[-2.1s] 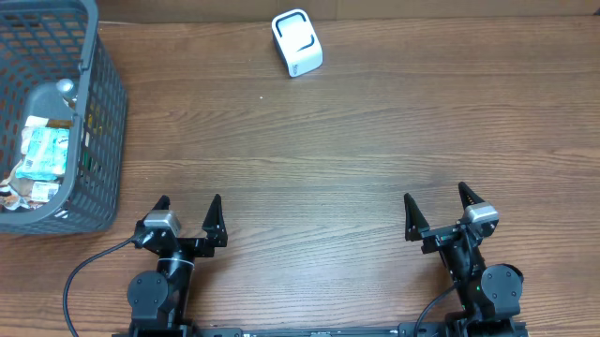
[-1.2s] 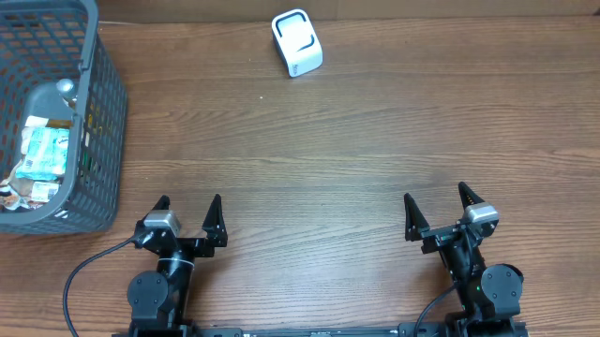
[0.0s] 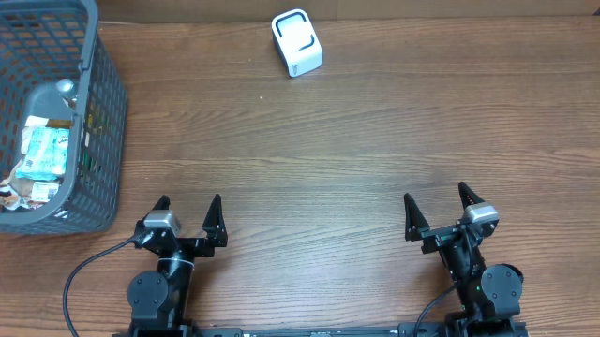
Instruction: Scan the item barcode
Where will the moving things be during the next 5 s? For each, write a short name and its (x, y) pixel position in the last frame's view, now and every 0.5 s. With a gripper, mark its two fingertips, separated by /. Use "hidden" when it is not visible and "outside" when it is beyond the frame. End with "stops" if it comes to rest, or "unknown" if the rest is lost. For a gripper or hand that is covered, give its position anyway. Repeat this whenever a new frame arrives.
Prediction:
robot's left gripper: (170, 197)/(215, 197) (170, 197)/(215, 197) (170, 197)/(215, 197) (170, 197)/(215, 197) (170, 197)/(215, 197) (170, 197)/(215, 197) (170, 197)/(215, 197) (178, 198)/(220, 197) (180, 197)/(221, 197) (196, 192)/(235, 202) (178, 186)/(226, 215)

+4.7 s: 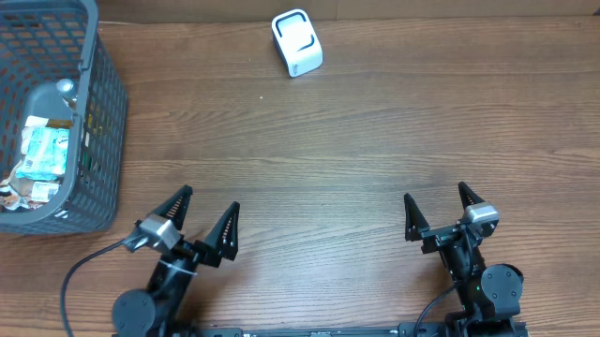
robot's left gripper: (192, 187)/(233, 202) (162, 199)/(217, 236) (160, 186)/(217, 222) (196, 155)/(242, 159) (233, 155)/(233, 155) (223, 154)/(223, 154) (189, 151)/(190, 151) (176, 150)/(180, 149) (143, 134)/(193, 122) (135, 102)/(170, 98) (94, 89)/(121, 85)

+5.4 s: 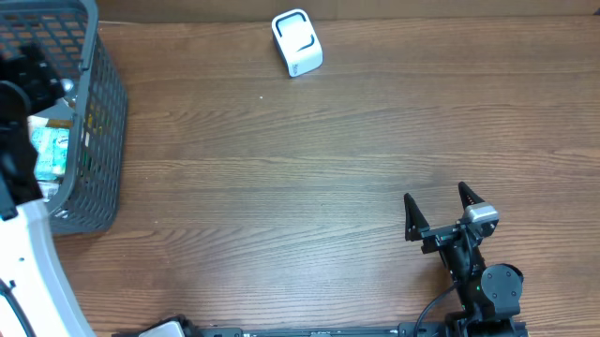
small teal tissue pack: (60, 152) (60, 152) (60, 152) (60, 153) (60, 158) (58, 163) (58, 163) (57, 165) (57, 166) (53, 166) (49, 165)
robot's left gripper: outside/(31, 59) outside outside/(45, 125) (54, 157)/(94, 136) (64, 166)/(103, 145) (66, 170)/(105, 149) (64, 172)/(103, 150) (70, 170)/(96, 154) (70, 172)/(98, 156) (73, 170)/(93, 159) (32, 143)/(55, 129)

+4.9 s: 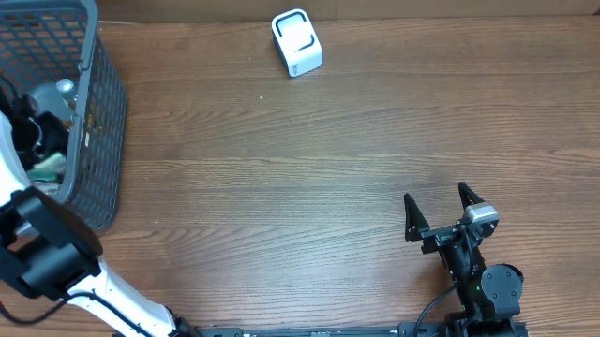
green-lidded jar: hidden (2, 97) (122, 92) (245, 129) (305, 148) (328, 159) (331, 161) (334, 163) (336, 162) (335, 163) (332, 165)
small teal tissue pack: (49, 165) hidden (96, 127) (220, 143) (287, 150) (317, 158) (322, 160) (326, 161) (330, 163) (330, 165) (327, 168)
robot's left gripper: (50, 156)/(71, 143) outside (81, 93)/(108, 79) (233, 118)/(261, 118) (320, 141)/(344, 147) (321, 149)/(343, 155) (323, 151)/(345, 156) (325, 149)/(347, 155) (330, 154)/(352, 159) (326, 157)/(348, 162) (324, 157)/(345, 163)

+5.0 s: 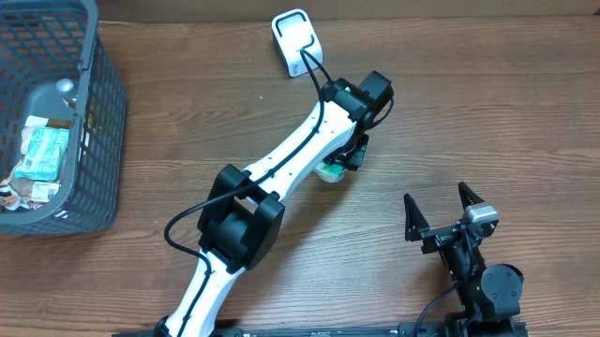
green-lidded jar: (332, 165) (332, 165) (332, 166) (337, 169) (340, 173) (340, 173) (349, 175) stops
small teal tissue pack: (327, 168) (307, 179) (286, 191) stops
robot's left gripper: (324, 157)/(345, 163) (313, 156)/(354, 167) (314, 156)/(354, 167) (326, 163)/(351, 169) (327, 163)/(356, 172) (330, 164)/(354, 173) (336, 169)/(369, 174) (336, 171)/(364, 180) (329, 171)/(365, 183) (324, 157)/(369, 169) (286, 141)/(332, 147)

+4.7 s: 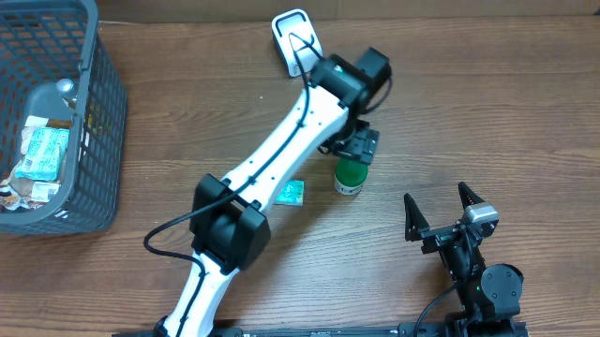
robot's left gripper: (313, 148)/(359, 159) (271, 138)/(318, 140) (248, 140)/(295, 141) (244, 137)/(291, 141) (219, 149)/(265, 153) (201, 138)/(249, 137) (183, 144)/(235, 136) (260, 186)/(260, 186) (287, 208)/(292, 208) (290, 204)/(290, 204) (288, 209)/(288, 209)

